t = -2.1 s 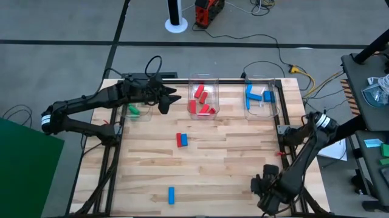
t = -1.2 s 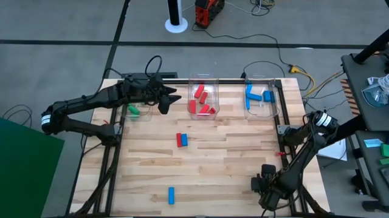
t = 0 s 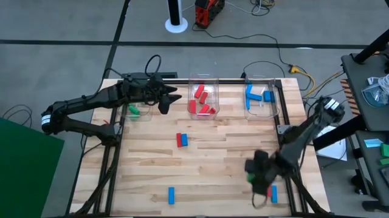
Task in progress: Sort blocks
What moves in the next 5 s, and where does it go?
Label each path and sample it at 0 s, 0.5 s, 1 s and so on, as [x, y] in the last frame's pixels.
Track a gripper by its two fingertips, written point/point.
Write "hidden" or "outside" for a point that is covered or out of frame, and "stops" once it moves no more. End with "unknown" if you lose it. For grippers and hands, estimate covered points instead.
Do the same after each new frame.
green block: [252, 177] [224, 145] [203, 121] [193, 114] [187, 113] [187, 115] [181, 111] [156, 99] hidden hidden [145, 105]
left gripper: [177, 89]/[182, 96] [182, 94]/[185, 105] [183, 102]/[185, 116] [182, 107]/[185, 121] [185, 107]/[188, 121] [189, 110]/[187, 119] [184, 105]/[182, 116] [158, 95]/[156, 104] [146, 93]/[144, 101] [143, 96]/[140, 104] [144, 93]/[137, 104]
right gripper: [251, 182]/[252, 173] [222, 151]/[226, 141] [201, 127]/[206, 117] [192, 120]/[196, 110] [185, 117]/[190, 108] [185, 119]/[189, 110] [184, 118]/[188, 110] [189, 116]/[190, 109] [191, 116]/[191, 109] stops

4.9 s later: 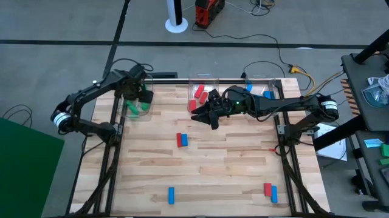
left gripper: [143, 93]/[136, 104] [146, 94]/[139, 106] [148, 96]/[142, 107] [148, 97]/[143, 109] [132, 90]/[130, 102] [132, 91]/[130, 103] [134, 93]/[131, 105] stops
right gripper: [191, 118]/[191, 112] [193, 118]/[194, 111] [195, 117]/[197, 110] [195, 113]/[197, 101] [184, 119]/[186, 108] [184, 134]/[185, 124] [183, 138]/[184, 128] [182, 140]/[183, 130] [182, 141]/[183, 131] [182, 143]/[183, 132] [183, 144]/[184, 133]

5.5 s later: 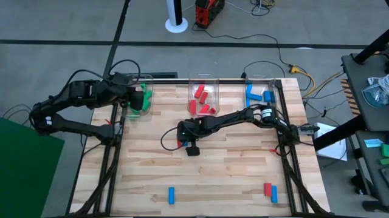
blue block: [184, 140] [184, 140] [185, 140] [189, 138] [203, 118] [226, 101] [252, 92] [255, 96] [257, 100] [258, 105] [258, 110]
right gripper: [184, 146]/[184, 134] [184, 146]/[185, 134] [184, 146]/[186, 135] [187, 143]/[190, 132] [201, 124]/[205, 113] [224, 106]/[229, 96] [251, 97]/[254, 87] [254, 102]/[256, 92] [256, 105]/[258, 94] [255, 102]/[257, 91] [254, 99]/[256, 88]

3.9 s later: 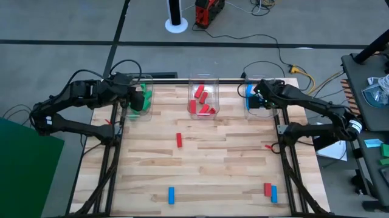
blue block: [257, 99] [258, 104] [258, 109] stops
narrow red block: [179, 140] [179, 140] [179, 140] [179, 140] [179, 140] [179, 140] [179, 140] [179, 140] [180, 140] [181, 138] [187, 115]
left gripper: [134, 94]/[131, 106] [136, 94]/[134, 106] [139, 95]/[136, 107] [150, 105]/[147, 117] [168, 122]/[165, 134] [179, 132]/[176, 144] [180, 132]/[177, 145] [182, 133]/[178, 146] [181, 134]/[179, 146] [183, 132]/[179, 144] [188, 111]/[187, 120]

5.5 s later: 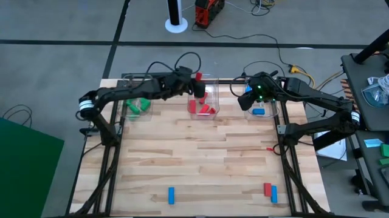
narrow red block: [198, 79] [198, 81] [198, 92] stops
left gripper: [194, 80]/[201, 82] [195, 82]/[201, 84] [191, 81]/[202, 86] [190, 108]/[185, 119] [175, 123]/[162, 137] [166, 124]/[157, 136] [160, 122]/[158, 131] [154, 119]/[159, 127] stops
right gripper: [251, 105]/[252, 93] [251, 105]/[252, 93] [251, 105]/[252, 93] [239, 110]/[246, 99] [222, 127]/[228, 119] [231, 148]/[236, 140] [245, 170]/[252, 161] [260, 191]/[267, 181] [264, 194]/[268, 184] [264, 194]/[268, 184] [260, 190]/[263, 180]

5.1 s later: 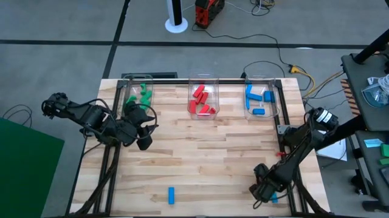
right gripper: [258, 189]/[261, 179] [267, 194]/[272, 183] [267, 193]/[271, 182] [265, 194]/[268, 184] [264, 196]/[265, 185] [263, 197]/[261, 187] [263, 195]/[262, 186] [261, 193]/[261, 184] [259, 192]/[259, 183] [257, 191]/[257, 183] [256, 191]/[258, 183]

